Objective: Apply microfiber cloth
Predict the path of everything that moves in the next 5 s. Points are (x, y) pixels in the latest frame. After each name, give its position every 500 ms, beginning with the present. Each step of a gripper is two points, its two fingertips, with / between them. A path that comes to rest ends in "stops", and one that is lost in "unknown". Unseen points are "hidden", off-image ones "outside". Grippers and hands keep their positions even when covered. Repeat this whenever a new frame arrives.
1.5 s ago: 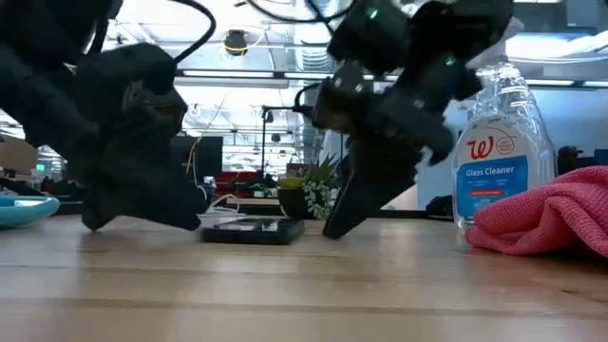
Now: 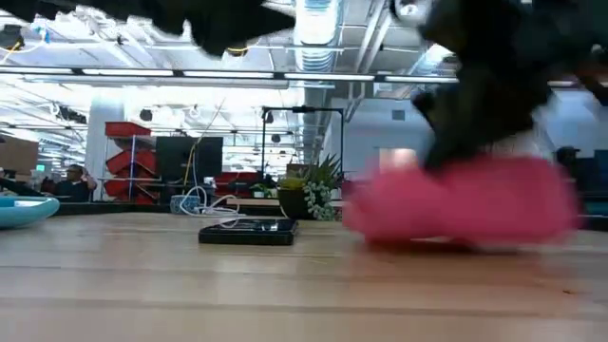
pink microfiber cloth: (463, 203) (424, 120) (386, 36) (382, 36) (284, 139) (250, 198) (264, 184) (262, 204) (267, 204) (272, 204) (291, 205)
black smartphone: (248, 232) (248, 232) (248, 232) (248, 232) (248, 232) (249, 232) (254, 232) (254, 231) (264, 230) (273, 229) (275, 228)
left gripper: (295, 23)/(270, 2) (277, 12)/(268, 1) (260, 2)/(266, 0) (300, 19)/(304, 8) (178, 89)/(176, 74) (153, 105)/(150, 89) stops
right gripper: (429, 173)/(424, 165) (392, 94)/(387, 90) (354, 16)/(349, 15) (337, 0)/(333, 0) (267, 93)/(262, 89) (241, 183)/(237, 175) (253, 160)/(248, 154) (253, 206)/(249, 199) (256, 207)/(252, 201) (259, 209)/(256, 202) (277, 208)/(273, 202)

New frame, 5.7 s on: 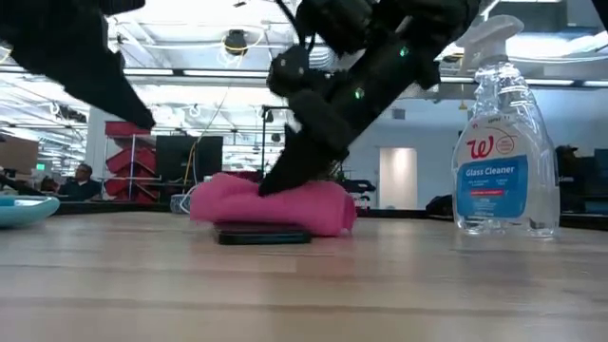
pink microfiber cloth: (274, 204) (262, 206) (257, 204) (249, 201) (346, 207) (443, 212) (540, 218) (538, 223) stops
black smartphone: (263, 233) (259, 232) (254, 230) (251, 236) stops
glass cleaner spray bottle: (504, 141) (504, 141) (504, 141) (504, 141) (504, 141) (503, 141) (502, 142) (499, 142) (498, 143) (486, 145) (476, 147)
left gripper: (153, 128)/(151, 116) (194, 195)/(199, 185) (204, 171)/(210, 164) (214, 160)/(217, 147) (211, 124)/(216, 107) (209, 87)/(215, 67) (206, 51)/(215, 28) (183, 44)/(188, 22) (168, 59)/(167, 35) (170, 88)/(169, 66) (173, 103)/(172, 83)
right gripper: (262, 197)/(258, 190) (257, 202)/(253, 196) (251, 199)/(247, 193) (246, 196)/(242, 189) (358, 193)/(348, 185) (470, 191)/(454, 180) (581, 188)/(561, 176) (554, 92)/(526, 79) (520, 78)/(520, 61) (488, 85)/(504, 64) (478, 91)/(492, 71)

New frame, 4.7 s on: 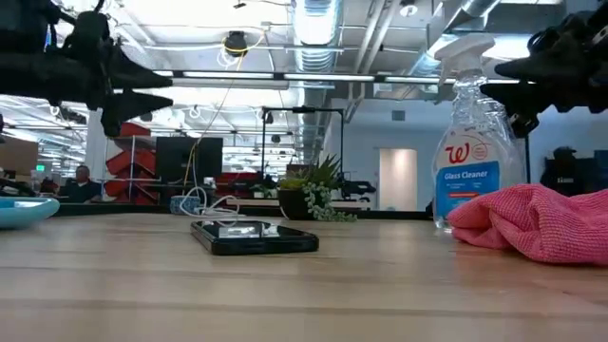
left gripper: (173, 103)/(173, 83) (173, 103)/(172, 84) (171, 97)/(166, 81) (171, 97)/(166, 81) (171, 97)/(166, 81) (171, 97)/(166, 81) (171, 95)/(166, 78) (170, 90)/(165, 72) (169, 86)/(163, 66) stops

